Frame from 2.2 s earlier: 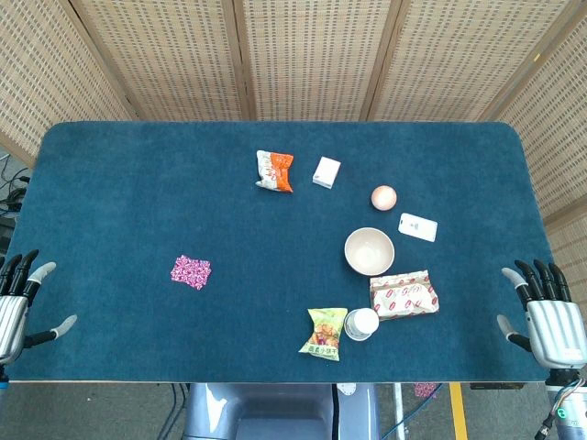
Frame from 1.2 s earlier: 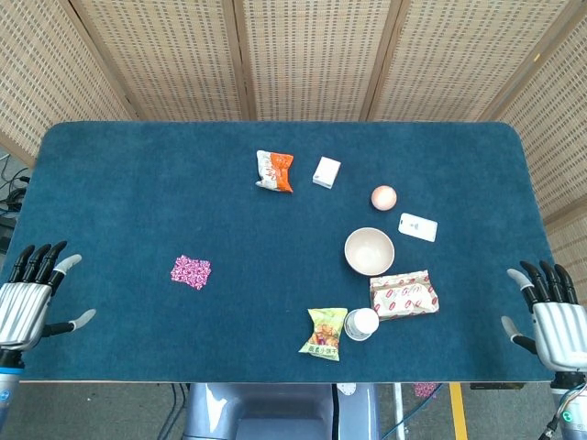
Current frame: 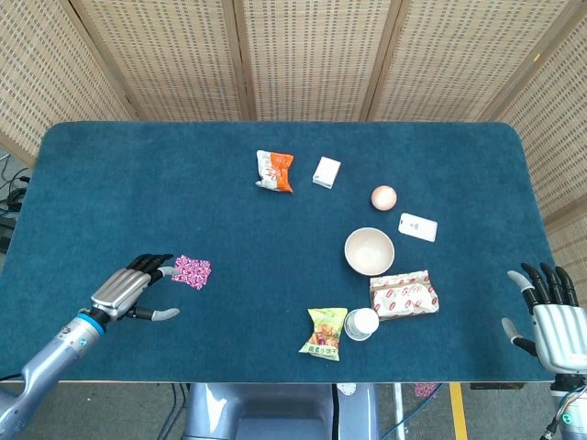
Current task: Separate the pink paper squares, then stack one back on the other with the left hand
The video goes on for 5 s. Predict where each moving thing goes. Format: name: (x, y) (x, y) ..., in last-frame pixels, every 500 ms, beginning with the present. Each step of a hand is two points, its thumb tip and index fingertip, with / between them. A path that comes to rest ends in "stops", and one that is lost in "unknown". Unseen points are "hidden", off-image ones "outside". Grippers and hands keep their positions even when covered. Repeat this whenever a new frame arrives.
pink patterned paper square: (192, 272) (192, 272) (192, 272) (192, 272) (193, 275) (194, 284) (193, 296) (194, 304) stops
pink patterned paper square: (191, 271) (191, 271) (191, 271) (191, 271) (191, 271) (191, 271) (191, 271) (191, 271) (191, 271) (183, 272) (164, 274)
left robot hand: (178, 311)/(177, 271) (185, 312)/(186, 273) (194, 313)/(195, 274) (205, 315)/(205, 277) (208, 323)/(209, 286) (207, 337)/(210, 298) (205, 352)/(209, 310) (205, 349)/(209, 306) (207, 329)/(209, 289) (204, 325)/(204, 287) (185, 324)/(183, 287)
right robot hand: (504, 319)/(509, 272) (487, 320)/(489, 273) (477, 320)/(476, 274) (480, 321)/(480, 274) (483, 322)/(484, 274) (485, 323)/(486, 275) (487, 323)/(489, 275) (489, 324)/(491, 276) (488, 323)/(490, 276) (486, 322)/(488, 275) (483, 321)/(484, 274)

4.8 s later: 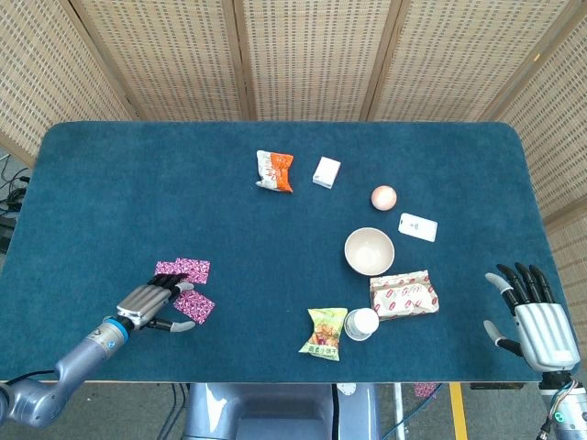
pink patterned paper square: (172, 274) (152, 274) (152, 274) (152, 274) (152, 274) (152, 274) (152, 274) hidden hidden hidden hidden
left robot hand: (194, 324)/(193, 286) (172, 325)/(169, 288) (147, 311)/(150, 259) (124, 294)/(132, 250) (134, 289)/(143, 249) (161, 285)/(172, 247) (177, 284)/(185, 251) (182, 284)/(189, 253) stops

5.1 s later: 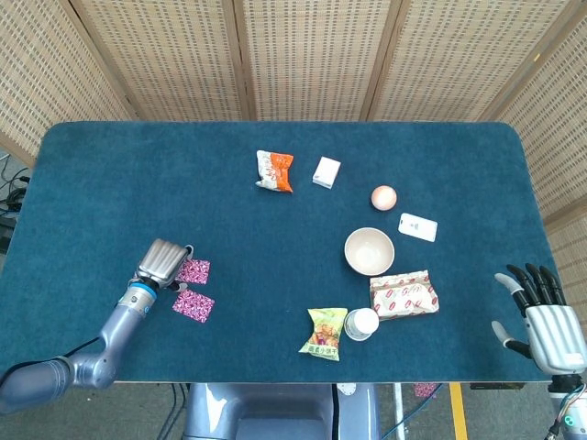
pink patterned paper square: (191, 270) (191, 270) (191, 270) (191, 270) (191, 270) (192, 271) (196, 274) (198, 291) (195, 302) stops
left robot hand: (186, 285)/(191, 255) (187, 284)/(192, 255) (187, 284)/(192, 255) (188, 283)/(192, 256) (188, 283)/(191, 257) (188, 284)/(191, 258) (190, 286)/(195, 261) (191, 304)/(198, 278) (189, 314)/(197, 288) (187, 315)/(196, 288) (188, 314)/(200, 283)

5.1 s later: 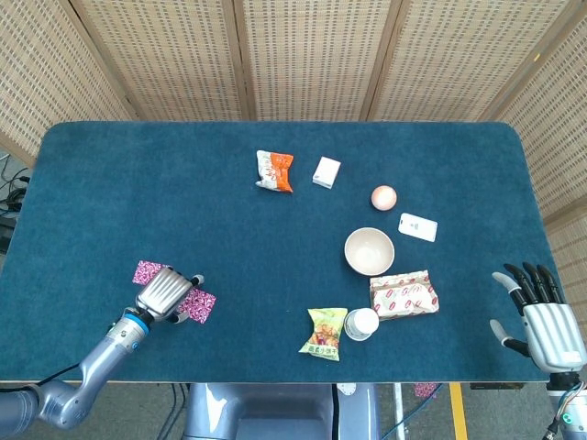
left robot hand: (188, 313)/(201, 281) (168, 301)/(180, 265) (154, 293)/(163, 257) (155, 291)/(164, 257) stops

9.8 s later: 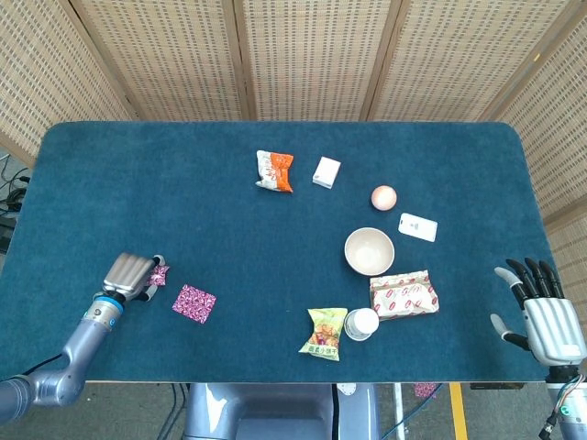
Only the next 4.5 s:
pink patterned paper square: (150, 274) (159, 271) (182, 281) (195, 298) (195, 302) stops
left robot hand: (156, 286)/(161, 265) (163, 283)/(170, 261) (183, 295)/(195, 272) (192, 309)/(206, 287) (189, 313)/(203, 290) (191, 315)/(206, 289) (185, 311)/(202, 275) (136, 287)/(139, 238) (90, 300)/(82, 250) (88, 299)/(81, 249)
right robot hand: (493, 315)/(496, 269) (491, 315)/(495, 269) (492, 315)/(494, 269) (492, 316)/(496, 269) (494, 316)/(498, 269) (495, 316)/(500, 269) (495, 314)/(499, 267) (497, 310)/(500, 264) (498, 304)/(502, 258) (500, 306)/(504, 259)

